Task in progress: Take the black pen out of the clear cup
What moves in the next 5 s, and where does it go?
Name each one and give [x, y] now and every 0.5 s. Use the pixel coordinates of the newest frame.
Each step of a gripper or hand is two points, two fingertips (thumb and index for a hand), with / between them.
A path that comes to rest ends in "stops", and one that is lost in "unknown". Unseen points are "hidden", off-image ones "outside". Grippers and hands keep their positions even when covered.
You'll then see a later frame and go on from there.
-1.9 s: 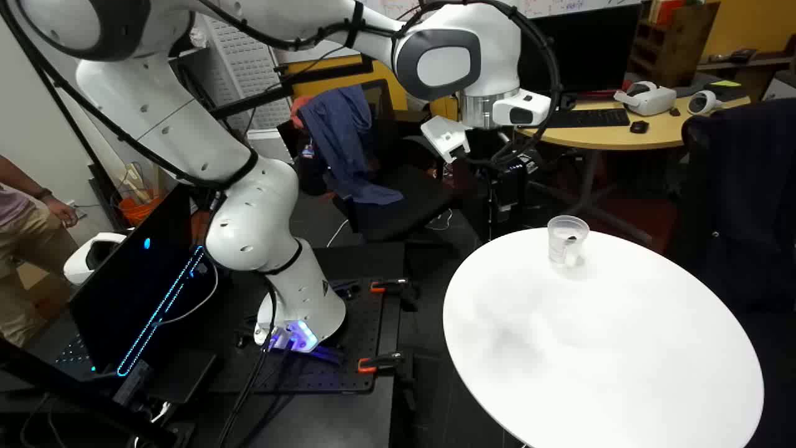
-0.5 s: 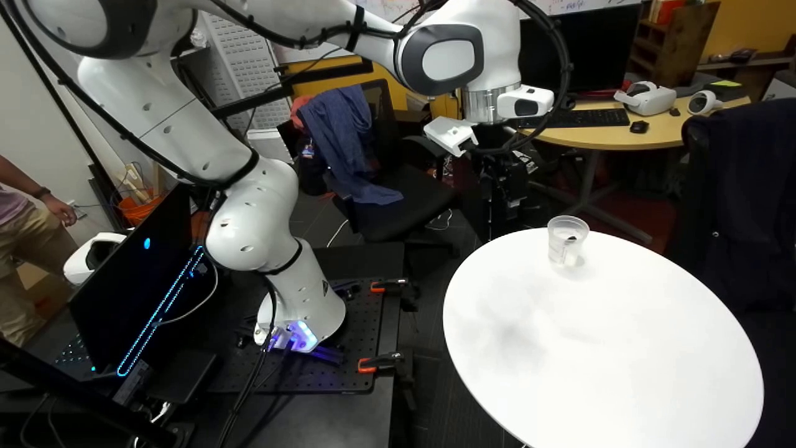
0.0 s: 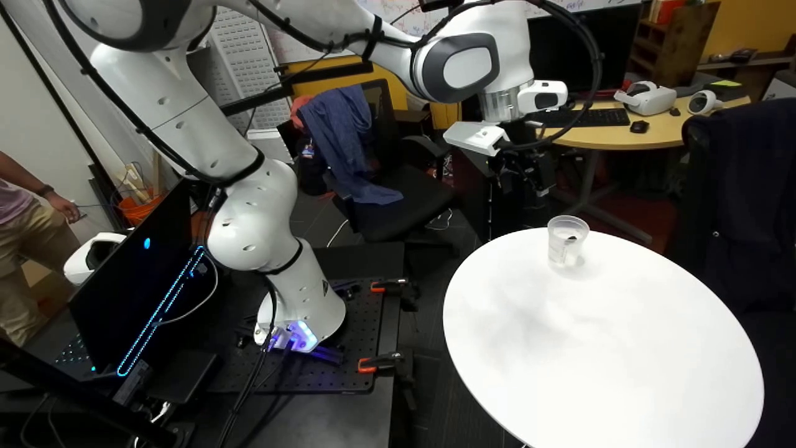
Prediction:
human hand on the right: [65, 220]/[76, 221] [68, 217]/[79, 219] [72, 213]/[82, 217] [76, 209]/[86, 214] stops
gripper: [541, 205]/[509, 192] [556, 203]/[519, 195] [570, 203]/[529, 198] [585, 206]/[543, 204] [595, 212]/[554, 210] [593, 224]/[560, 221] [587, 224]/[564, 222] [585, 227]/[561, 224] [579, 233]/[557, 230] [576, 237]/[556, 234] [572, 238]/[558, 236]

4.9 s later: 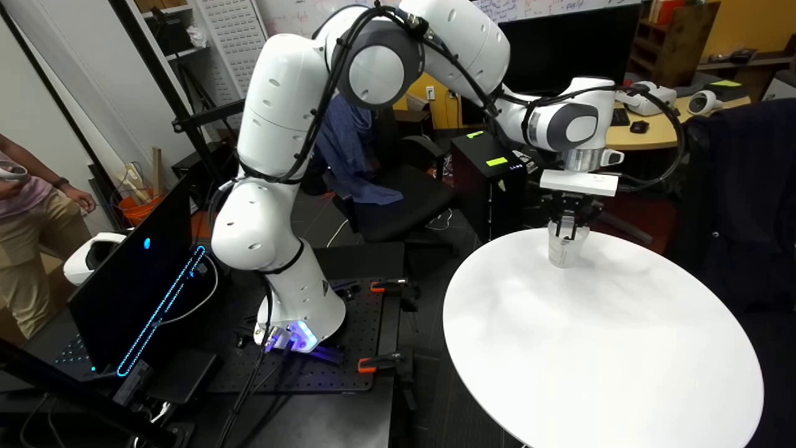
black-capped pen: [566, 250] [562, 251] [561, 251] [560, 246] [555, 226] [550, 209] [561, 227] [574, 257] [569, 296] [570, 321] [576, 342]
gripper: [573, 238]/[559, 236] [570, 242]/[556, 239] [566, 241]/[559, 240] [564, 232]/[557, 231] [557, 212]/[550, 211] [549, 195]/[542, 194] [551, 204]/[544, 202] [564, 246]/[557, 243] [558, 286]/[553, 281] [546, 317]/[543, 311] [557, 328]/[555, 321]

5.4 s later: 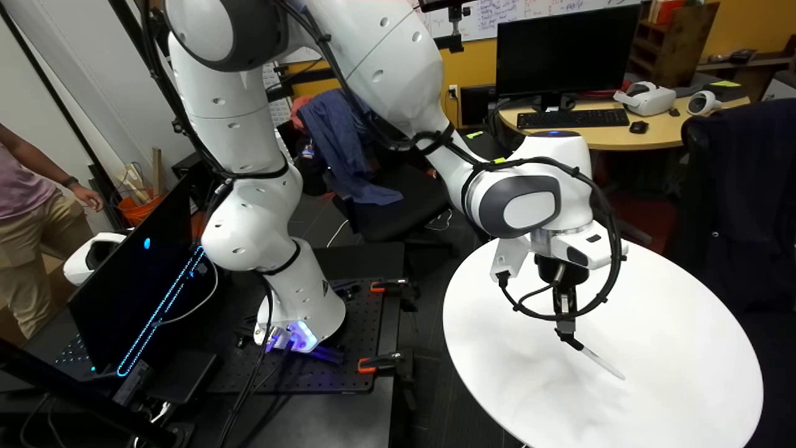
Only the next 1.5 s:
black-capped pen: [591, 355] [588, 364] [586, 374] [585, 381]
gripper: [569, 339]/[568, 333] [581, 343]/[581, 337] [585, 347]/[585, 328] [587, 346]/[587, 317]

